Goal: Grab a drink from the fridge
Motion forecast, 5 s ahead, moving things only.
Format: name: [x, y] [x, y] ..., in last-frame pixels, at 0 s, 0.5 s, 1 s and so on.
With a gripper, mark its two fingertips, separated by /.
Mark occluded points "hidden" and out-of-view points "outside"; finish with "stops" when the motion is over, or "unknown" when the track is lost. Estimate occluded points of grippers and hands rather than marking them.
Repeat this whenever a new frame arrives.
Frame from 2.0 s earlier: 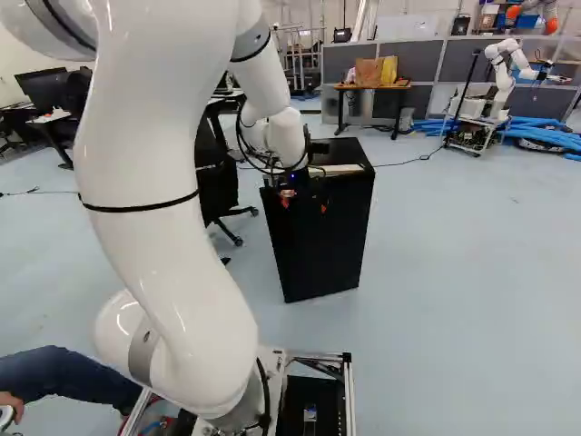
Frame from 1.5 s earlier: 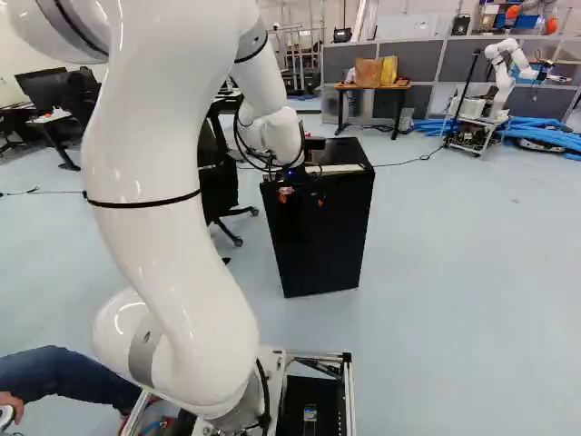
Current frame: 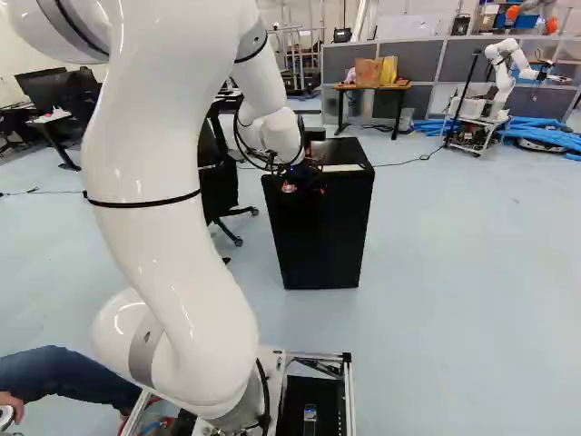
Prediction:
robot gripper: [286, 186]/[322, 191] [287, 183]/[323, 188] [285, 186]/[322, 192] [283, 189]/[322, 194] [283, 183]/[322, 188] [285, 167]/[323, 171] [287, 150]/[325, 153] [290, 136]/[327, 137] stops

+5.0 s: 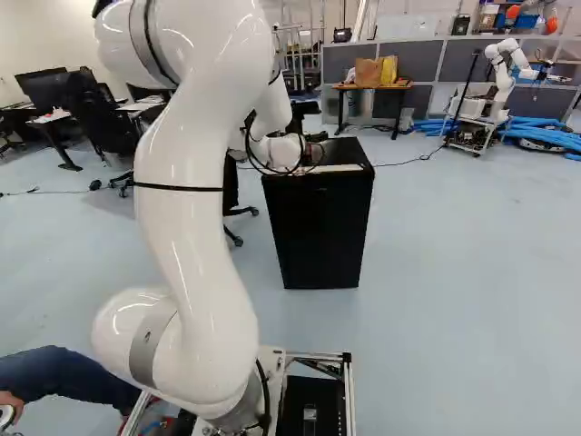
red drink can: [306, 146] [306, 146] [306, 146] [306, 146] [306, 146] [306, 146] [307, 140] [306, 134] [305, 134] [302, 135] [295, 140]
robot gripper: [290, 135]/[326, 136] [292, 138]/[326, 139] [293, 141]/[327, 142] [294, 141]/[327, 142] [295, 141]/[325, 142] [298, 140]/[318, 141] [300, 135]/[316, 136] [299, 129]/[316, 130] [298, 129]/[314, 130] [294, 130]/[312, 131] [287, 135]/[306, 136]

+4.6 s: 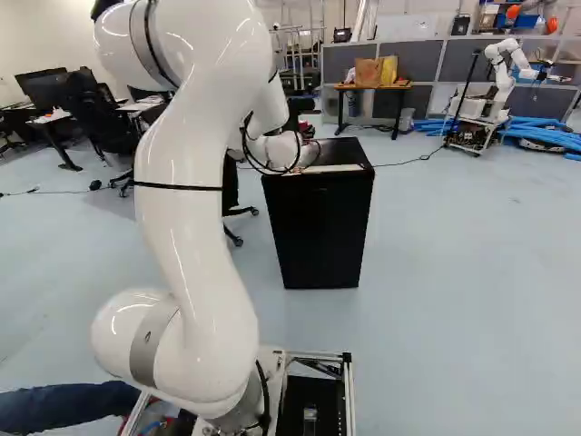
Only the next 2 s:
red drink can: [301, 135] [294, 141] [286, 149] [277, 165] [271, 180]
robot gripper: [293, 130]/[311, 132] [286, 136]/[304, 137] [278, 144]/[297, 145] [268, 159]/[288, 161] [260, 174]/[282, 176]

